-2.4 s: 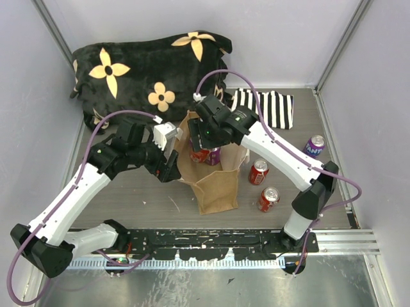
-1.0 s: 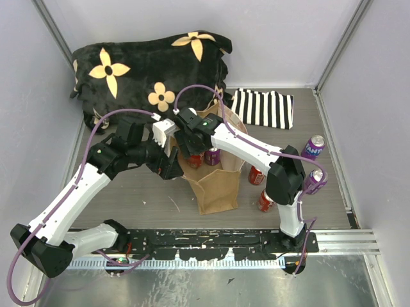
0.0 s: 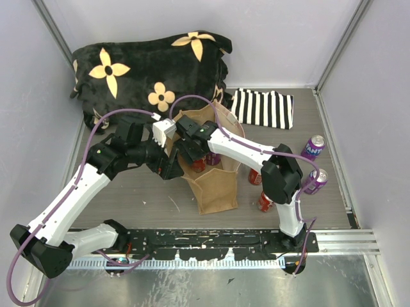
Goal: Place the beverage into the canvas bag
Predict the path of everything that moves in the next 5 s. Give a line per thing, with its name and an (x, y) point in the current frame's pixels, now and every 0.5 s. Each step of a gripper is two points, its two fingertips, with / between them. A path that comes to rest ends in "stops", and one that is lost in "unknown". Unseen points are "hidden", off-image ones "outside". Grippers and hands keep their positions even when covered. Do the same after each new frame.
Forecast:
robot's left gripper: (169, 160)/(184, 172) (170, 159)/(183, 174) (168, 160)/(178, 180) (167, 156)/(182, 167) (171, 168)/(184, 183) (171, 170)/(182, 188) (171, 170)/(182, 188) (173, 169)/(183, 188) (173, 169)/(183, 188) (173, 168)/(184, 187) (178, 161)/(188, 182)
robot's right gripper: (192, 161)/(206, 152) (192, 161)/(205, 152) (191, 160)/(205, 152) (190, 160)/(205, 153) (190, 160)/(205, 153) (188, 160)/(207, 152) (188, 161)/(208, 152) (188, 159)/(206, 152) (187, 155)/(206, 147) (188, 148)/(207, 141) (195, 119)/(220, 117)

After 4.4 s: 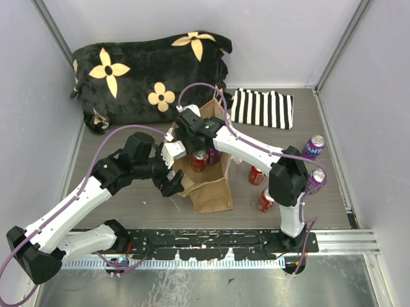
red cola can: (258, 172) (258, 172) (258, 172) (258, 172) (258, 172) (258, 172) (253, 149) (243, 109) (215, 120) (215, 138) (218, 153)
robot's left gripper: (173, 169)/(184, 188) (176, 160)/(187, 180) (183, 166)/(189, 190) (184, 168)/(189, 192) (184, 168)/(189, 193) (184, 169)/(189, 193) (184, 169)/(189, 193) (186, 172)/(189, 197) (189, 173)/(189, 199) (188, 171)/(189, 197) (188, 166)/(190, 192)
robot's right gripper: (188, 150)/(207, 143) (190, 128)/(214, 124) (218, 104)/(244, 106) (248, 138)/(273, 142) (249, 162)/(272, 166) (249, 168)/(270, 173) (252, 153)/(269, 157) (240, 98)/(258, 103) (207, 117)/(226, 117) (207, 136)/(225, 135) (211, 152)/(229, 149)

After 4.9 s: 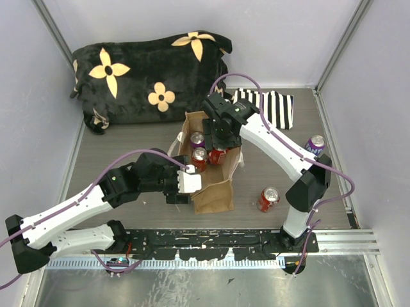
red cola can: (218, 152) (218, 159) (216, 165) stops
red cola can: (268, 200) (268, 200) (268, 200) (268, 200) (268, 200) (268, 200) (268, 200) (268, 200) (268, 200) (268, 199) (255, 163)
robot's left gripper: (188, 167)/(190, 193) (188, 165)/(191, 191) (188, 165)/(191, 191) (188, 165)/(190, 191) (188, 165)/(190, 191) (189, 167)/(190, 193) (192, 168)/(189, 194) (196, 170)/(193, 195) stops
robot's right gripper: (211, 150)/(229, 148) (211, 158)/(228, 155) (209, 163)/(225, 160) (209, 165)/(225, 161) (208, 163)/(227, 158) (200, 134)/(220, 132) (237, 119)/(260, 123) (255, 173)/(279, 178) (260, 191)/(282, 200) (260, 197)/(277, 203) (252, 129)/(271, 136)

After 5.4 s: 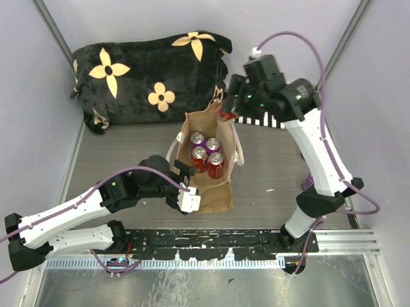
red cola can: (231, 110) (207, 136) (197, 153) (197, 155) (198, 163) (201, 169) (199, 172) (202, 174) stops
robot's left gripper: (196, 170)/(192, 195) (193, 170)/(189, 195) (187, 171)/(185, 197) (185, 172)/(183, 198) (185, 173)/(184, 199) (186, 173)/(184, 199) (186, 173)/(184, 199) (186, 173)/(184, 199) (186, 173)/(184, 199) (187, 172)/(184, 198) (195, 172)/(190, 198)
robot's right gripper: (222, 110)/(241, 114) (194, 134)/(214, 133) (188, 155)/(206, 151) (190, 157)/(207, 153) (191, 164)/(208, 160) (195, 171)/(212, 166) (191, 173)/(208, 168) (195, 176)/(211, 171) (193, 176)/(211, 169) (186, 167)/(206, 161) (188, 125)/(212, 122)

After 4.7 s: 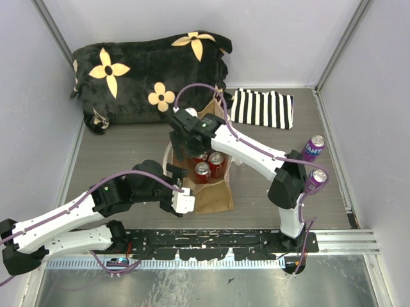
purple Fanta can: (313, 148) (313, 148) (313, 148) (313, 148) (313, 148) (313, 148) (313, 148) (313, 148) (301, 133) (281, 109) (259, 93)
robot's left gripper: (188, 172)/(185, 198) (199, 171)/(194, 197) (211, 170)/(205, 196) (213, 173)/(207, 198) stops
robot's right gripper: (182, 158)/(203, 152) (218, 106)/(243, 108) (288, 130)/(311, 137) (310, 133)/(332, 144) (307, 135)/(327, 147) (308, 140)/(323, 149) (308, 140)/(322, 149) (307, 141)/(322, 149) (302, 146)/(318, 154) (302, 129)/(318, 137) (252, 92)/(269, 97)

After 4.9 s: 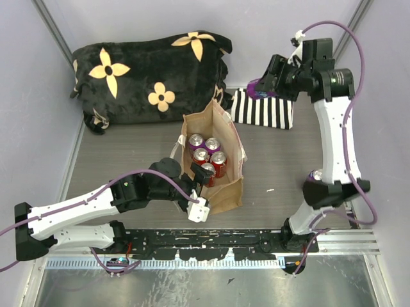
purple Fanta can: (263, 88) (225, 124) (217, 156) (228, 169) (227, 172) (227, 174) hidden hidden (224, 178) stops
robot's left gripper: (213, 174)/(205, 199) (214, 176)/(205, 200) (213, 175)/(205, 199) (213, 175)/(205, 199) (213, 174)/(205, 199) (214, 172)/(207, 197) (214, 172)/(208, 197) (214, 171)/(208, 197) (214, 172)/(208, 197) (215, 170)/(209, 196) (208, 127)/(216, 158)
robot's right gripper: (256, 88)/(273, 94) (220, 126)/(237, 128) (209, 160)/(228, 157) (220, 172)/(239, 169) (218, 175)/(236, 173) (219, 180)/(236, 177) (217, 183)/(234, 181) (217, 182)/(235, 180) (217, 174)/(239, 171) (213, 126)/(238, 127) (287, 130)/(311, 141)

